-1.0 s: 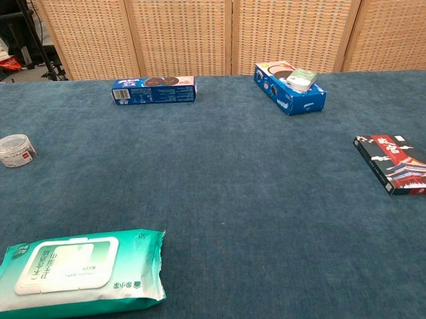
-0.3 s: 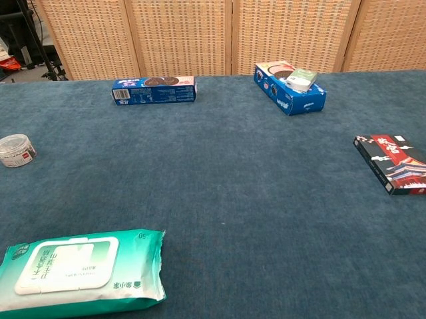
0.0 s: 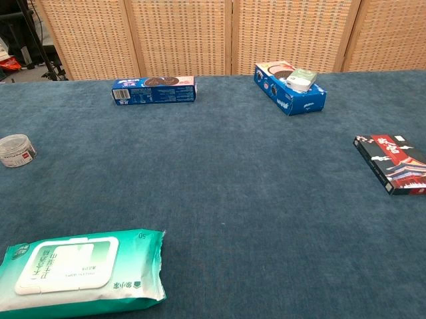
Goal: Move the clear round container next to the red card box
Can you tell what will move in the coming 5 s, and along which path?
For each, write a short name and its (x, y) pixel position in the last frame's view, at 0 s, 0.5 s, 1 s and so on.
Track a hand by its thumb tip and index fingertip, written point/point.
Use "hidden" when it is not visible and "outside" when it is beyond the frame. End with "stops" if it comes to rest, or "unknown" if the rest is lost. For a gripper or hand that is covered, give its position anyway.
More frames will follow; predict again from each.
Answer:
clear round container: (16, 151) (16, 151) (26, 146) (104, 139) (177, 181) (202, 203) (202, 203) (202, 203) (202, 203) (201, 202) (204, 188)
left robot hand: outside (11, 165)/(36, 111) (29, 157)/(38, 133) (105, 154)/(121, 124) (172, 195)/(197, 157) (185, 197)/(232, 122) (5, 116)/(30, 25) outside outside outside outside
right robot hand: outside outside outside outside outside outside outside (395, 203)/(301, 120) (245, 227)/(169, 162) (204, 224)/(159, 182) (198, 210)/(185, 186)

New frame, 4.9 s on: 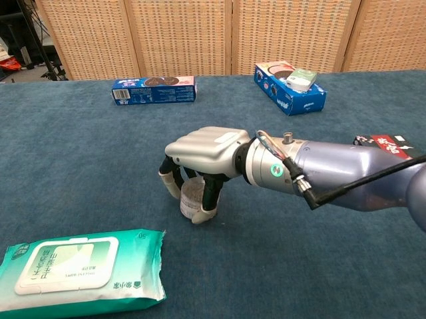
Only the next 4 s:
clear round container: (199, 199) (249, 137) (379, 65) hidden hidden hidden hidden (425, 155) (425, 155)
right robot hand: (194, 221)/(180, 197) (242, 157)/(232, 132) (373, 81)/(362, 56) outside outside (425, 163)/(423, 143) outside outside outside

